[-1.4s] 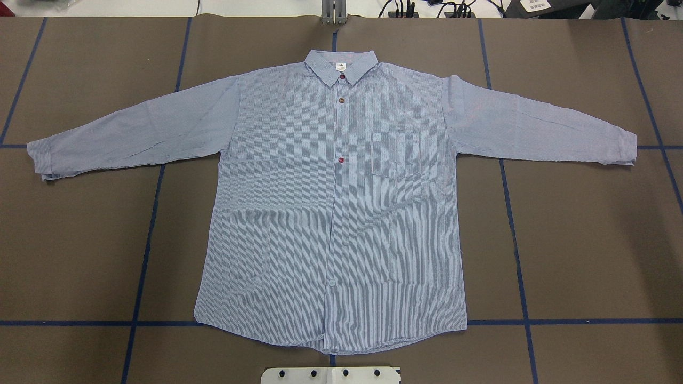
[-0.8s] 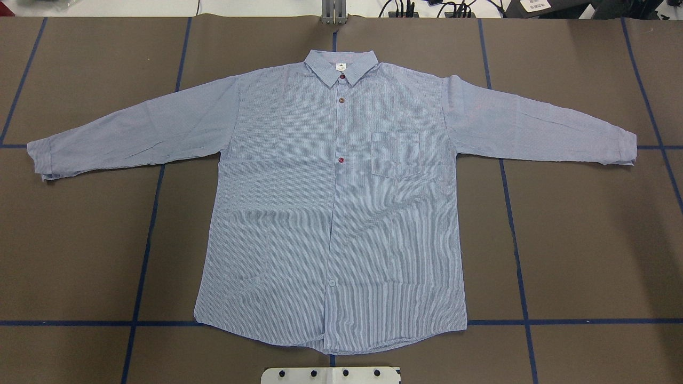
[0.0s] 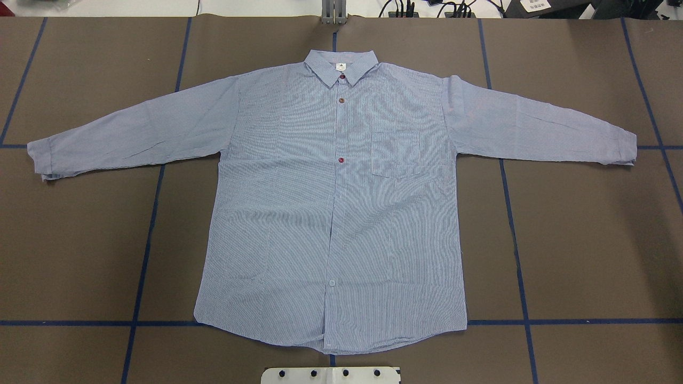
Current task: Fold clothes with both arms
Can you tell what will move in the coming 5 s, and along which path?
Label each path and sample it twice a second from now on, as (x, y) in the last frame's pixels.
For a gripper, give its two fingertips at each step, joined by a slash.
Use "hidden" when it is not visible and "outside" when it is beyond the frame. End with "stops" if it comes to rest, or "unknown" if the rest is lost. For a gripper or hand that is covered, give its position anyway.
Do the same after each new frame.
robot's right gripper: outside outside outside (646, 139)/(677, 141) (637, 150)/(663, 152) (628, 150)/(651, 151) (621, 151)/(643, 152) (618, 153)/(636, 154) (619, 152)/(622, 152) (605, 136)/(605, 136) (537, 85)/(537, 85)

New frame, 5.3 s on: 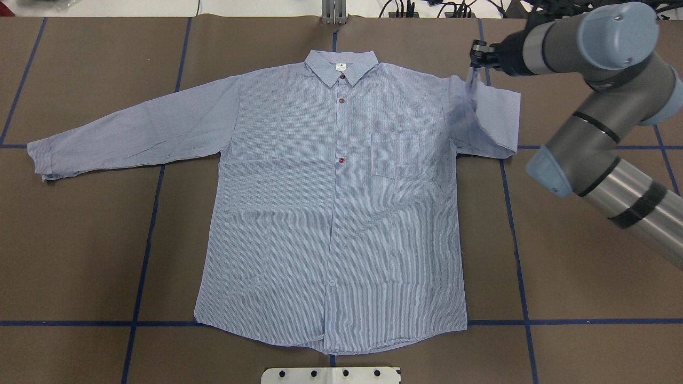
robot's left gripper: outside outside outside outside outside outside outside outside outside/(28, 148) (28, 164)/(54, 162) (33, 168)/(56, 165)
robot's right gripper: (472, 63)/(472, 63) (365, 59)/(365, 59) (301, 87)/(301, 87) (280, 108)/(280, 108) (264, 114)/(273, 116) (263, 79)/(303, 90) (376, 38)/(421, 44) (540, 37)/(587, 32) (627, 52)/(671, 43) (633, 53)/(677, 45) (633, 52)/(678, 44)

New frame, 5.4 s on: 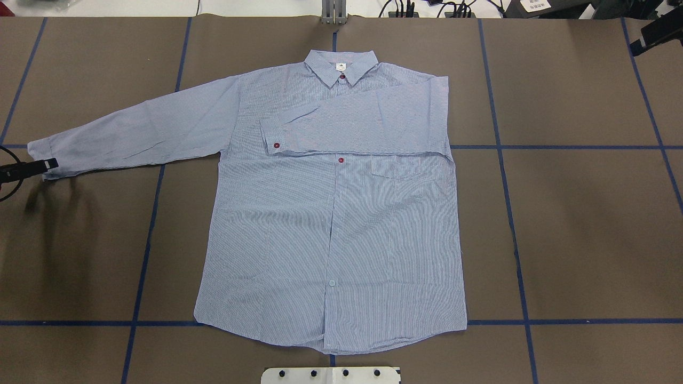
light blue striped shirt: (313, 197) (314, 197) (316, 198) (323, 199) (332, 204) stops
robot's left gripper: (41, 165)/(58, 162) (55, 162)/(55, 162) (71, 148)/(71, 148) (141, 108)/(142, 108) (270, 89)/(271, 89) (332, 95)/(333, 95) (358, 114)/(358, 114) (378, 140)/(379, 140) (384, 156)/(402, 157) (349, 148)/(388, 156) (287, 139)/(323, 155)
robot's right gripper: (633, 51)/(678, 42) (633, 51)/(678, 42) (633, 51)/(678, 42) (633, 51)/(678, 42) (633, 51)/(678, 42) (633, 51)/(678, 42) (633, 51)/(678, 42) (633, 51)/(678, 42) (633, 51)/(678, 42) (604, 55)/(650, 52) (516, 111)/(565, 115)

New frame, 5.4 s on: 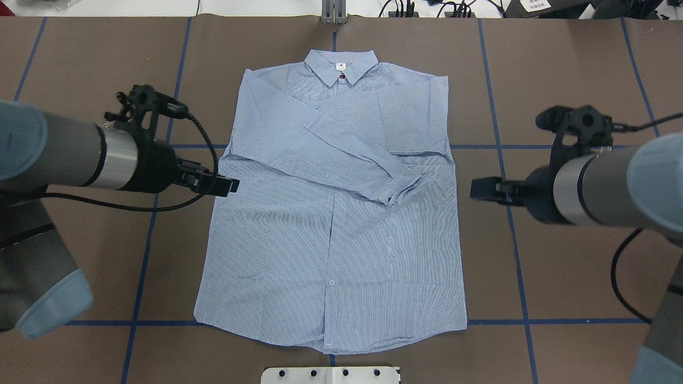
robot's left gripper: (206, 168)/(242, 184) (190, 226)/(230, 232) (188, 284)/(229, 289) (186, 298)/(223, 302) (190, 301)/(219, 302) (189, 303)/(217, 303) (192, 304)/(215, 304) (197, 306)/(213, 305) (197, 307)/(212, 306) (197, 313)/(213, 312) (204, 317)/(209, 317)
robot's right gripper: (476, 192)/(526, 200) (460, 250)/(509, 260) (466, 261)/(512, 271) (472, 262)/(516, 270) stops

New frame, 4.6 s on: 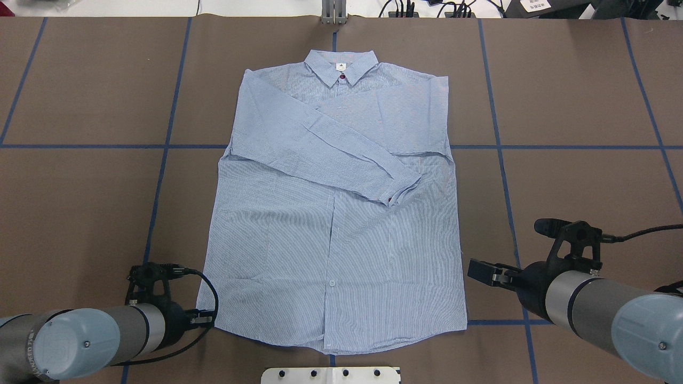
robot's left gripper: (198, 314)/(213, 313) (205, 317)/(208, 317) (211, 317)/(212, 317) stops
robot's right gripper: (471, 264)/(516, 273) (470, 267)/(514, 275) (464, 282)/(507, 292) (460, 300)/(498, 311) (446, 303)/(478, 312) (444, 306)/(472, 313) (447, 313)/(472, 320) (446, 316)/(469, 322) (448, 317)/(471, 323) (448, 317)/(469, 323) (451, 316)/(451, 316)

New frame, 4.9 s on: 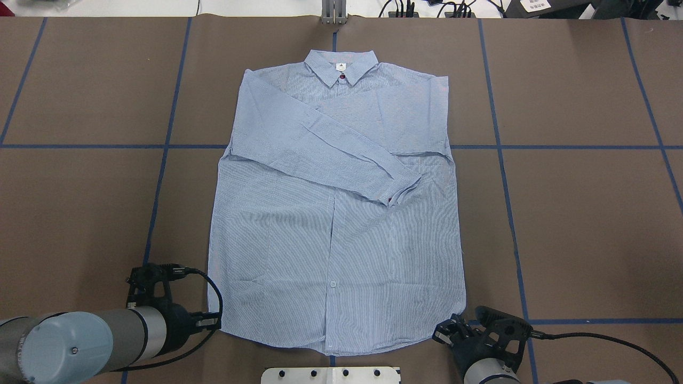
light blue striped shirt: (338, 207) (340, 212) (335, 204) (329, 194) (323, 184) (324, 177) (326, 172) stops
robot's left gripper: (215, 317)/(216, 317) (217, 323)/(218, 323) (165, 334)/(166, 334) (182, 239)/(184, 239) (180, 153)/(181, 153) (197, 120)/(198, 120) (219, 103)/(220, 103) (222, 105)/(223, 105) (218, 106)/(219, 106) (209, 99)/(220, 102) (175, 125)/(212, 136)
robot's right gripper: (453, 318)/(454, 318) (453, 307)/(453, 308) (475, 296)/(475, 297) (463, 253)/(464, 253) (446, 169)/(447, 169) (447, 110)/(447, 110) (428, 96)/(429, 97) (434, 103)/(434, 103) (439, 101)/(440, 101) (440, 98)/(449, 101) (427, 93)/(463, 103)

